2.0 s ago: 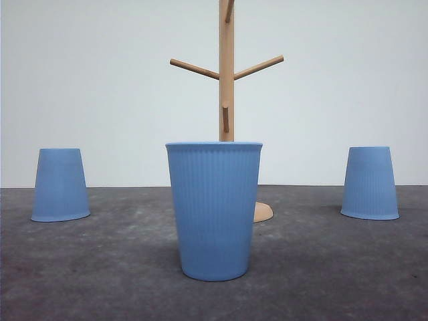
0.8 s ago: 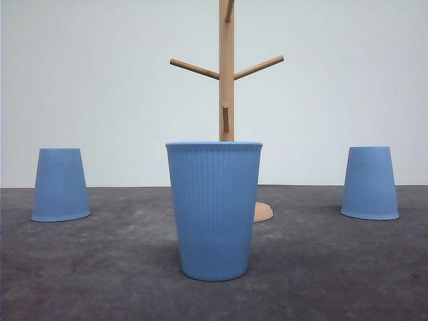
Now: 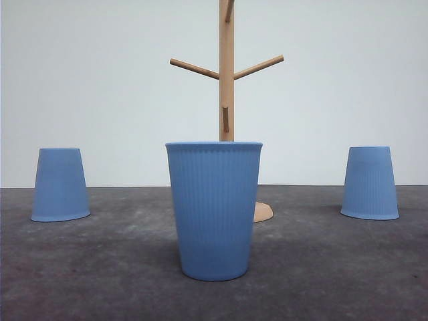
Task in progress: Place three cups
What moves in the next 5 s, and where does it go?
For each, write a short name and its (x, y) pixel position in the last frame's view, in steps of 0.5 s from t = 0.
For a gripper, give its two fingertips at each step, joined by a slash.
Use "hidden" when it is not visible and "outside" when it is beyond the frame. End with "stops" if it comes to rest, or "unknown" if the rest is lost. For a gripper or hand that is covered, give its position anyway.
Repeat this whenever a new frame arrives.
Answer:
blue ribbed cup: (60, 185) (60, 185) (60, 185) (60, 185) (60, 185) (60, 185) (60, 185) (76, 149) (111, 77) (137, 24) (174, 61)
robot's left gripper: outside (14, 69)/(14, 69) outside/(34, 96) (16, 117)/(53, 104) (48, 137)/(82, 131) (56, 162)/(88, 158) (65, 174)/(83, 172) (75, 159)/(87, 157) (119, 40)/(127, 32) (141, 10)/outside (176, 52)/(183, 42)
robot's right gripper: outside outside (419, 95)/outside (412, 94)/outside (414, 97)/outside stops

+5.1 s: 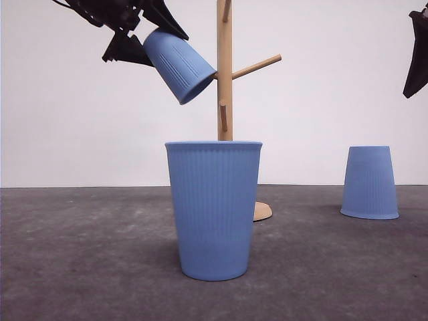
blue ribbed cup: (179, 66) (178, 83) stops
blue ribbed cup: (370, 183) (370, 183) (370, 183) (370, 183) (370, 183) (368, 183) (356, 153) (337, 98) (318, 43) (287, 57) (274, 78)
robot's left gripper: (176, 59)/(186, 43) (172, 76)/(188, 54) (136, 47)/(157, 31) (74, 54)/(102, 53) outside outside outside outside/(20, 39) stops
robot's right gripper: (415, 97)/outside (415, 97)/outside (414, 96)/outside (389, 125)/outside (362, 161)/(403, 171) (344, 174)/(376, 182) (346, 174)/(363, 178) (328, 75)/(341, 85) (312, 5)/(319, 22) (280, 41)/(289, 57) (272, 43)/(291, 72)

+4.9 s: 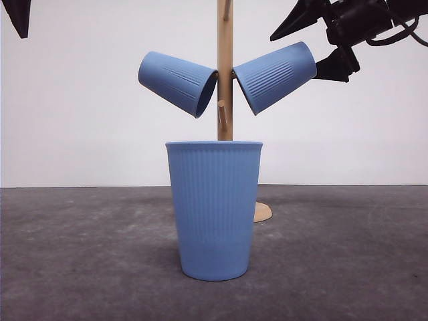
robot's left gripper: outside/(22, 38) outside/(39, 33) (94, 75)/(127, 57) (165, 166)/(201, 155) (192, 191)/(192, 191) (210, 140)/(210, 140) outside outside outside outside outside
robot's right gripper: (272, 44)/(291, 73) (300, 26)/(320, 56) (351, 10)/(384, 33) (352, 30)/(388, 60) (350, 27)/(387, 58) (350, 26)/(386, 58) outside outside outside outside outside

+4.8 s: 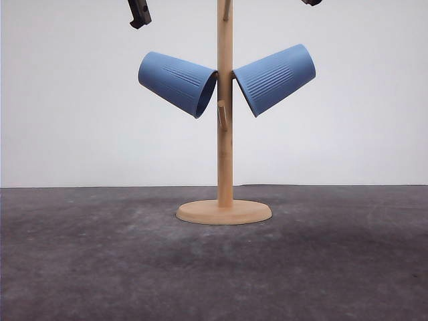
blue ribbed cup: hidden hidden (294, 71) (268, 77) (250, 111) (244, 118) (242, 116) (235, 123) (230, 130) stops
robot's left gripper: outside outside outside (51, 54)/(63, 52) (51, 53)/(63, 51) (51, 53)/(63, 51) (50, 53)/(63, 51) (50, 53)/(63, 51) (50, 53)/(63, 51) (43, 44)/(56, 41) outside/(6, 28)
robot's right gripper: outside outside (294, 28)/(306, 62) (270, 60)/(294, 78) (238, 97)/(261, 109) (241, 114)/(263, 124) (235, 110)/(256, 121) (228, 109)/(260, 126) (227, 104)/(258, 121) (270, 36)/(300, 54) outside

